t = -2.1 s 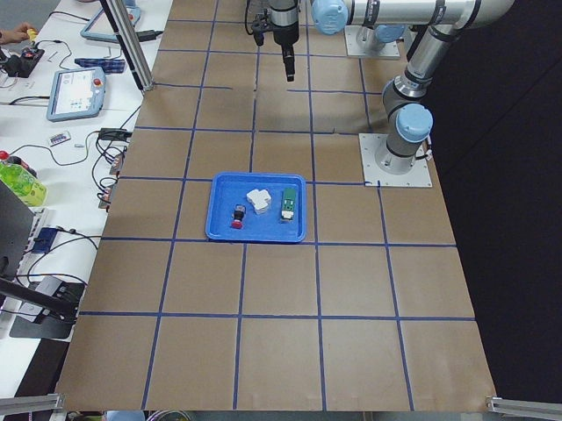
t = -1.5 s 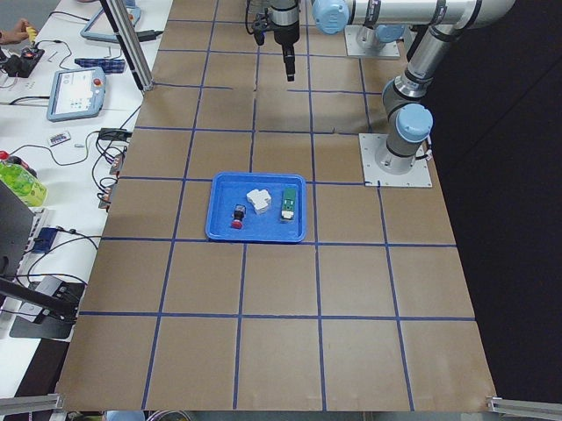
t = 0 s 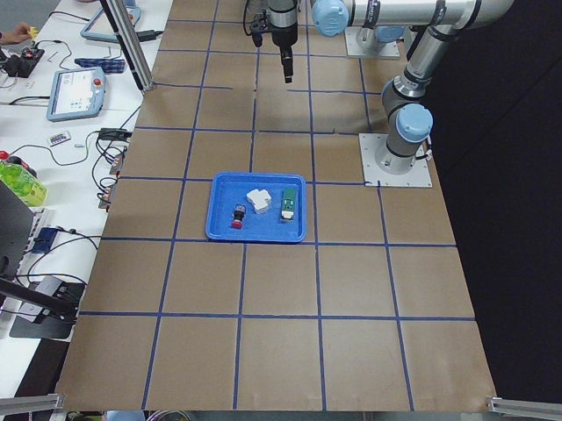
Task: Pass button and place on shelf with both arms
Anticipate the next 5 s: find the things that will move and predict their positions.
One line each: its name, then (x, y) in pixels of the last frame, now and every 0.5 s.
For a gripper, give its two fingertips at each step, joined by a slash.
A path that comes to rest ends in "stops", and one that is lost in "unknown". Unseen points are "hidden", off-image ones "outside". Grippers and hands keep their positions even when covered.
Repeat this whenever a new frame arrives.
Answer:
robot's left gripper: (289, 83)/(286, 66) (287, 84)/(284, 66) (280, 97)/(274, 79) (275, 136)/(256, 120) (274, 172)/(247, 166) (264, 200)/(237, 198) (254, 217)/(228, 215) (253, 223)/(228, 222) (254, 223)/(230, 222) (255, 225)/(232, 224) (246, 221)/(236, 221)

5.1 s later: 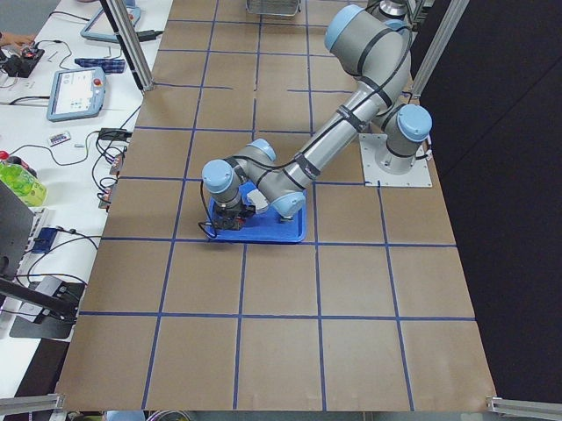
red push button with black body: (238, 218) (238, 175) (239, 131) (247, 97) (258, 66) (269, 35) (271, 30) (273, 26) stops
robot's left gripper: (245, 220)/(236, 219) (245, 197)/(236, 196) (245, 139)/(236, 138) (255, 85)/(246, 85) (269, 53)/(260, 54) (275, 41)/(267, 41) (277, 35)/(269, 36) (278, 31)/(271, 31) (281, 27)/(273, 28) stops
robot's right gripper: outside outside outside outside outside outside outside outside/(268, 8) (270, 4)/(275, 18) (275, 10)/(280, 23) (277, 13)/(281, 25)

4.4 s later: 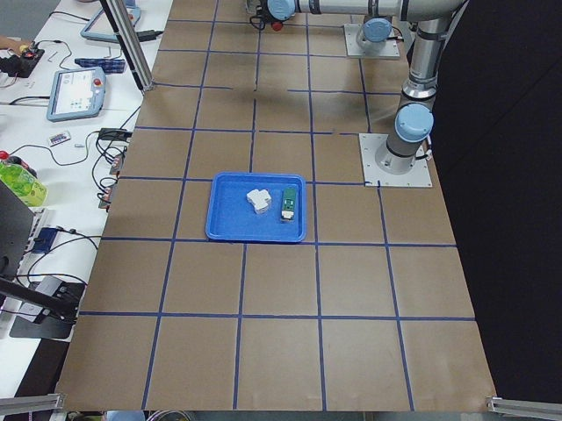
robot's left gripper: (281, 27)/(274, 28) (281, 27)/(274, 28) (281, 26)/(273, 27) (282, 25)/(269, 26) (277, 27)/(259, 28) (258, 63)/(241, 56) (267, 78)/(254, 62) (278, 73)/(275, 55) (289, 85)/(286, 70) (291, 84)/(288, 68) (291, 82)/(288, 65)
robot's right gripper: (275, 9)/(280, 22) (276, 13)/(281, 25) (277, 17)/(279, 22) (277, 16)/(278, 21) (275, 15)/(277, 20) (267, 6)/(268, 8) outside outside outside outside outside

